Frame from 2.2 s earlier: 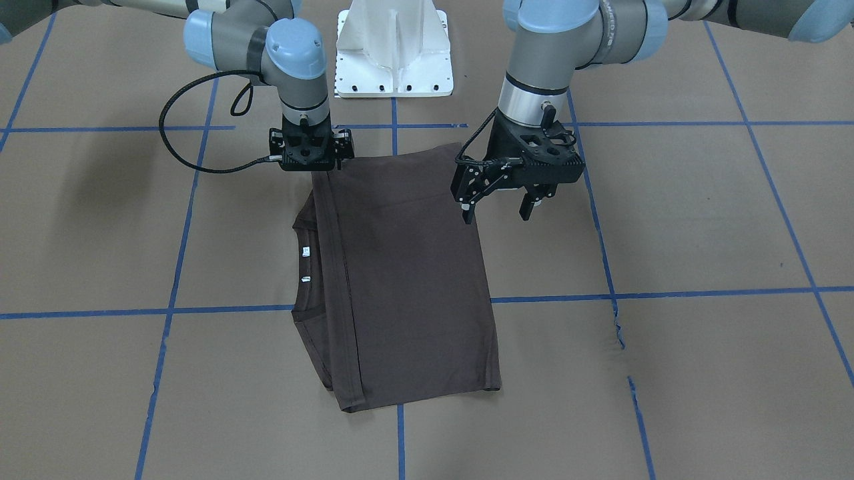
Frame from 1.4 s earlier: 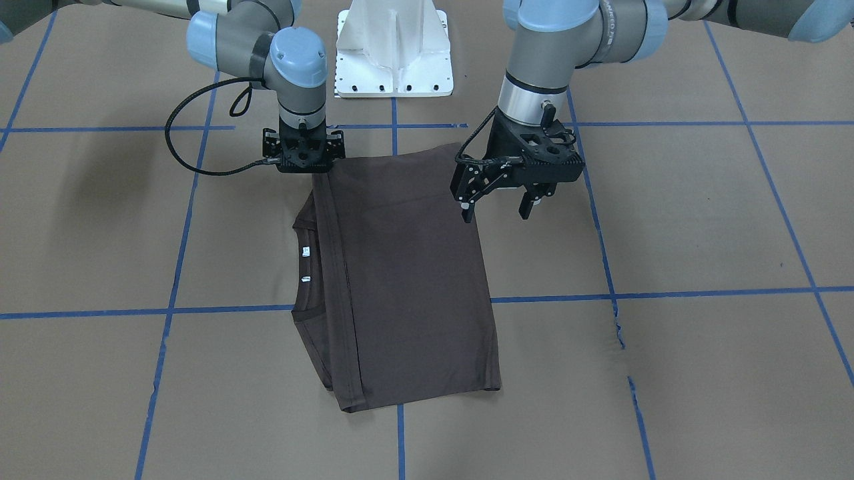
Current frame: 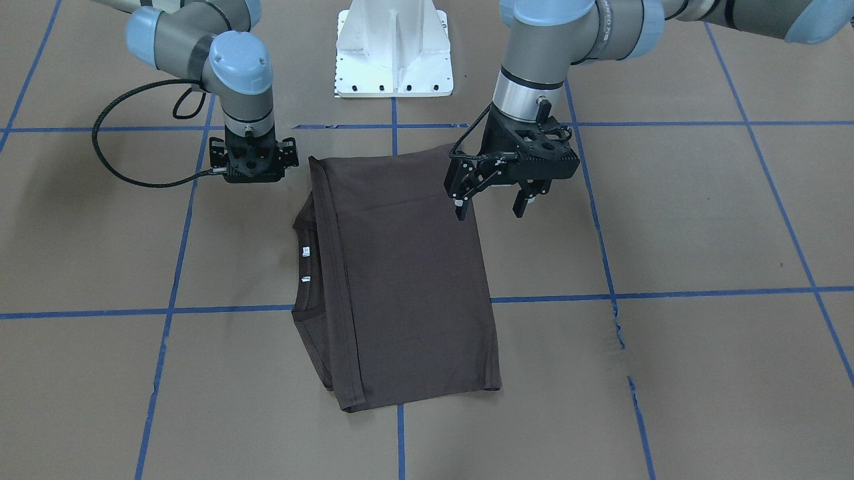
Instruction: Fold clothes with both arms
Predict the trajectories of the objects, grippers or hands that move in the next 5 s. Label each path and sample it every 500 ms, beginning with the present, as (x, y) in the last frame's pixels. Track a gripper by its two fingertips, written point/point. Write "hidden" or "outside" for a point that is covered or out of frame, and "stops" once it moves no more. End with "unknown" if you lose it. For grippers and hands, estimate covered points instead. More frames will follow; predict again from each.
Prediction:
dark brown T-shirt: (399, 277) (399, 277) (399, 277) (399, 277) (399, 277) (399, 277) (394, 276) (389, 277) (386, 278) stops
robot's left gripper: (514, 216)/(462, 218) (515, 215)/(462, 217) (516, 215)/(464, 217) (516, 215)/(464, 217) (516, 213)/(464, 215) (515, 212)/(462, 213) (514, 211)/(461, 212) (514, 211)/(461, 212) (514, 211)/(461, 212) (509, 208)/(457, 210) (507, 201)/(454, 201)
robot's right gripper: (282, 175)/(236, 176) (318, 179)/(272, 183) (336, 180)/(292, 185) (334, 178)/(290, 182) (328, 178)/(285, 181) (323, 180)/(279, 183) (307, 187)/(263, 189) (291, 197)/(245, 198) (279, 208)/(232, 209) (250, 222)/(201, 225) (261, 233)/(209, 239)

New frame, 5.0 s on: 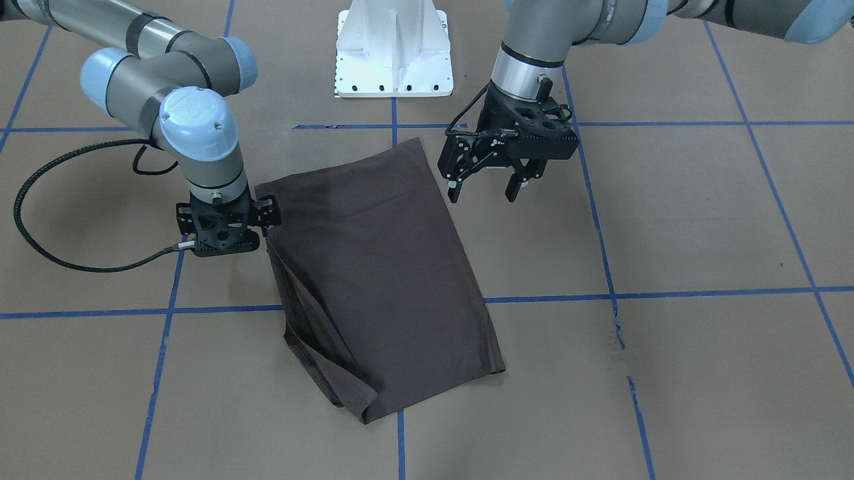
robot's left gripper: (507, 200)/(454, 200) (508, 194)/(455, 193) (507, 191)/(453, 189) stops
robot's right gripper: (263, 234)/(211, 240) (315, 273)/(264, 283) (324, 297)/(274, 306) (314, 303)/(265, 313) (282, 328)/(229, 336) (270, 351)/(213, 361) (341, 347)/(287, 361) (370, 352)/(320, 367) (348, 367)/(297, 381) (295, 396)/(239, 410) (281, 410)/(221, 424)

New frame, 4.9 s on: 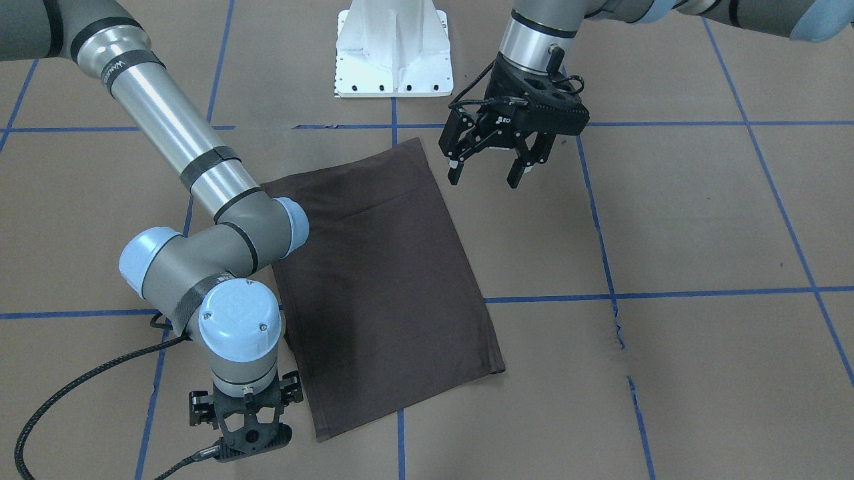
robot's left gripper: (509, 186)/(454, 183) (497, 175)/(446, 174) (455, 147)/(415, 155) (436, 146)/(401, 157) (434, 150)/(399, 161) (429, 147)/(396, 157) (425, 143)/(394, 152) (422, 143)/(395, 151) (410, 147)/(406, 148) (415, 145)/(414, 145) (435, 143)/(434, 143)
robot's right gripper: (279, 409)/(220, 423) (305, 379)/(246, 395) (294, 294)/(237, 309) (285, 267)/(228, 279) (286, 266)/(229, 279) (285, 267)/(228, 280) (285, 268)/(228, 280) (284, 269)/(227, 281) (283, 269)/(226, 281) (276, 267)/(220, 277) (306, 223)/(255, 220)

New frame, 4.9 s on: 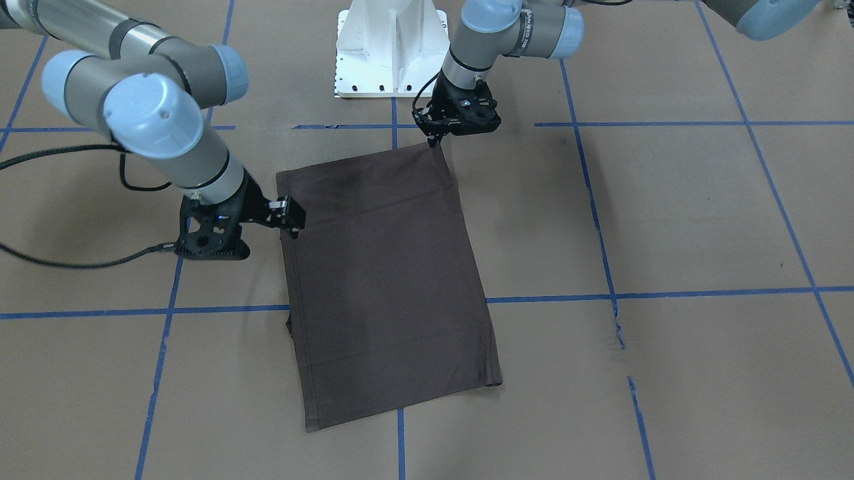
robot's left gripper: (432, 145)/(431, 145) (442, 132)/(441, 133) stops
robot's right gripper: (293, 236)/(241, 237) (338, 192)/(296, 177) (349, 176)/(317, 153) (344, 171)/(314, 147) (339, 170)/(310, 146) (341, 168)/(312, 145) (343, 168)/(315, 145) (341, 168)/(315, 147) (340, 167)/(319, 151) (337, 165)/(326, 156) (337, 162)/(336, 161)

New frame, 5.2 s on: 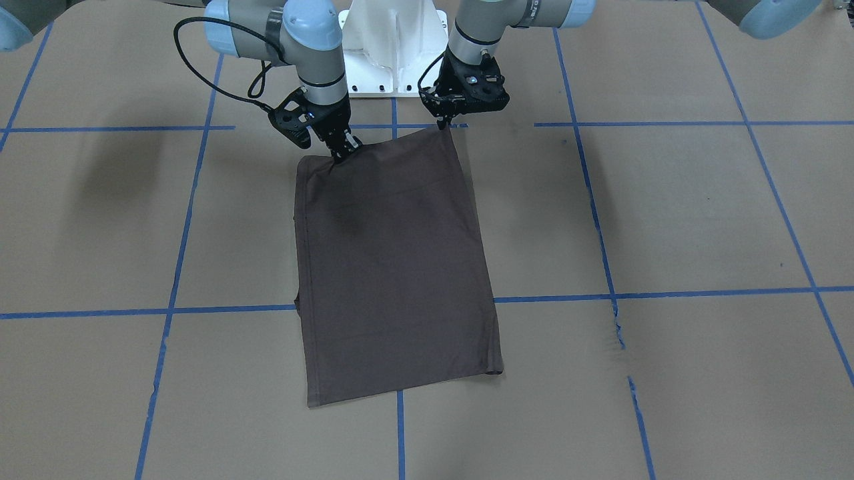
dark brown T-shirt: (392, 267) (402, 243) (408, 243) (414, 246) (419, 249) (421, 252) (423, 256) stops
robot's left gripper: (442, 127)/(441, 127) (449, 106)/(447, 106) (451, 66)/(450, 66) (464, 90)/(462, 90) (488, 155)/(486, 155) (500, 200)/(498, 200) (534, 286)/(521, 291) (611, 327)/(565, 344) (710, 322)/(656, 331) outside outside
robot's right gripper: (339, 161)/(338, 160) (346, 140)/(346, 139) (357, 100)/(356, 100) (361, 136)/(360, 136) (377, 216)/(376, 216) (389, 252)/(388, 252) (391, 310)/(378, 298) (360, 369)/(324, 337) (186, 400)/(136, 373) outside outside

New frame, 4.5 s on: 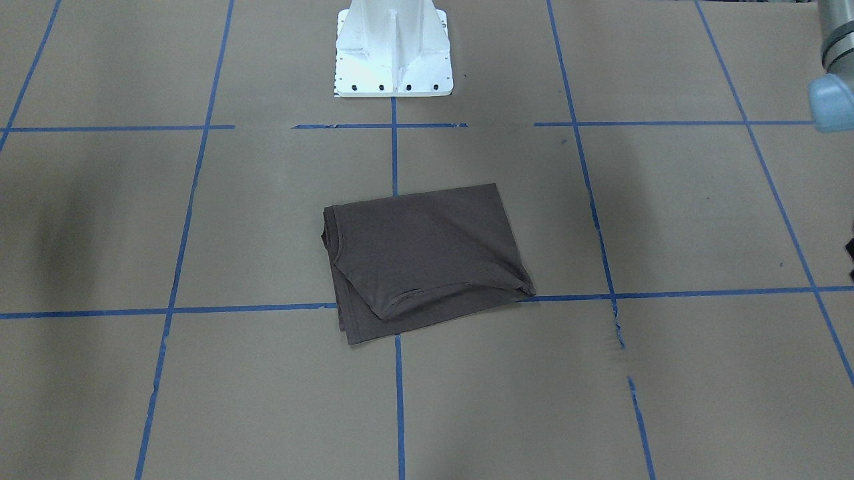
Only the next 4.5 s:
robot's left gripper: outside/(851, 284) outside outside outside outside outside outside outside outside outside

